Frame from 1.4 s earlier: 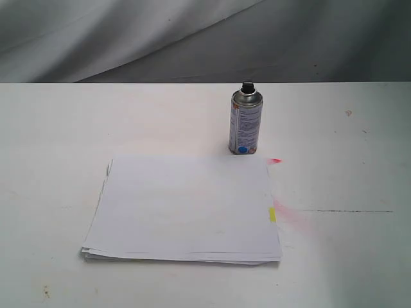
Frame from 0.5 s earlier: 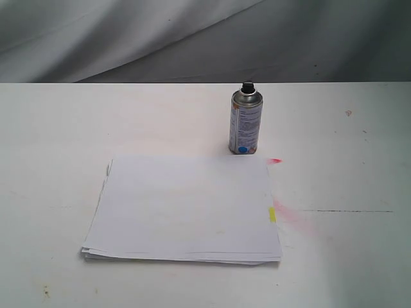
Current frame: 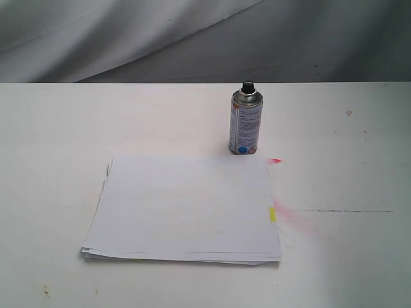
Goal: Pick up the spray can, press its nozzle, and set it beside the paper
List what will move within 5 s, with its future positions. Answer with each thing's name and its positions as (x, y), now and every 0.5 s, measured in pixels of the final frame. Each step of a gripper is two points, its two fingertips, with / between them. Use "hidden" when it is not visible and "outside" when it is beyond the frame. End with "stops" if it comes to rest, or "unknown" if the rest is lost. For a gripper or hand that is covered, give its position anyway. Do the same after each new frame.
spray can: (245, 120) (245, 120) (245, 120) (245, 120) (245, 120) (245, 120) (245, 120) (245, 120) (245, 120) (245, 120) (249, 110)
robot's right gripper: outside outside (385, 55)/(385, 55) (281, 87)/(281, 87) (269, 139)/(269, 139) (260, 142)/(260, 142) (253, 139)/(267, 137) (239, 142)/(281, 135) (223, 120)/(262, 113) (221, 119)/(259, 113) (227, 120)/(254, 115)

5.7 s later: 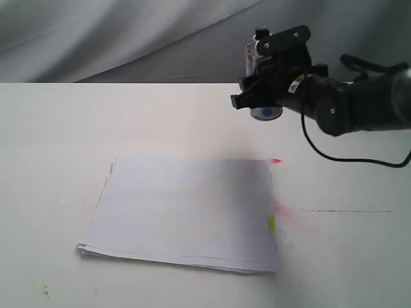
spray can: (264, 77) (261, 86) (249, 118) (239, 143) (246, 124) (241, 133) (241, 133) (240, 134) (238, 135) stops
robot's left gripper: outside outside outside outside outside outside outside outside outside outside (35, 29)/(35, 29)
robot's right gripper: (241, 85)/(271, 75) (251, 97)/(279, 74) (220, 155)/(235, 120) (229, 162)/(242, 127) (241, 141)/(253, 105) (236, 150)/(242, 114) (236, 150)/(242, 114) (236, 150)/(242, 114) (233, 151)/(239, 116) stops

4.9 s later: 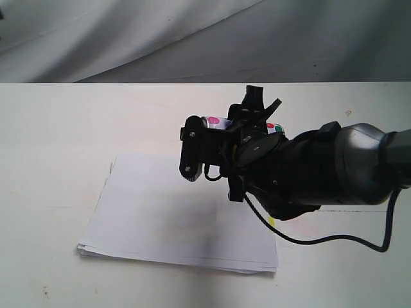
spray can: (237, 135) (237, 135) (237, 135) (236, 135) (236, 135) (236, 135) (236, 135) (245, 135) stops
robot's left gripper: outside (102, 75)/(102, 75) (125, 122)/(125, 122) (142, 131)/(142, 131) (161, 115)/(161, 115) (172, 130)/(172, 130) (178, 129)/(178, 129) (192, 132)/(192, 132) (192, 132)/(192, 132) (195, 138)/(195, 138) (195, 137)/(195, 137)
robot's right gripper: (232, 152)/(238, 117) (232, 152)/(238, 117) (231, 152)/(237, 117) (231, 152)/(237, 117) (231, 152)/(237, 117) (230, 152)/(236, 117) (230, 152)/(236, 117) (237, 151)/(243, 116) (237, 151)/(243, 116) (240, 154)/(247, 119) (241, 154)/(247, 119)

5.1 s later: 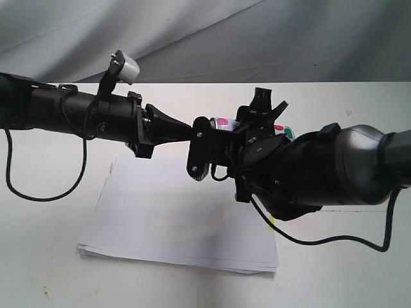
spray can: (246, 137) (236, 137) (237, 137) (283, 68) (290, 81) (272, 92) (249, 104) (249, 110) (249, 113) (248, 116) (247, 118)
robot's left gripper: (193, 134)/(193, 134) (143, 131)/(143, 131) (142, 125)/(142, 125) (142, 124)/(142, 124) (142, 124)/(142, 124) (139, 123)/(139, 123) (139, 123)/(139, 123) stops
robot's right gripper: (240, 154)/(246, 119) (231, 154)/(236, 119) (231, 154)/(238, 119) (253, 80)/(288, 63) (264, 89)/(292, 81) (248, 94)/(273, 86) (229, 107)/(253, 98) (229, 113)/(252, 104) (230, 116)/(253, 107) (228, 119)/(251, 110) (222, 110)/(257, 95)

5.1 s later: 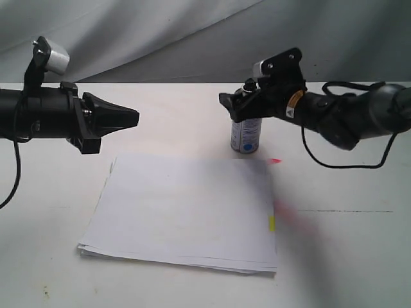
robot's left gripper: (138, 117)/(138, 117) (37, 3)/(37, 3) outside outside outside outside outside outside outside outside outside
robot's right gripper: (224, 96)/(260, 81) outside outside outside outside (380, 172)/(380, 172) outside outside outside outside outside

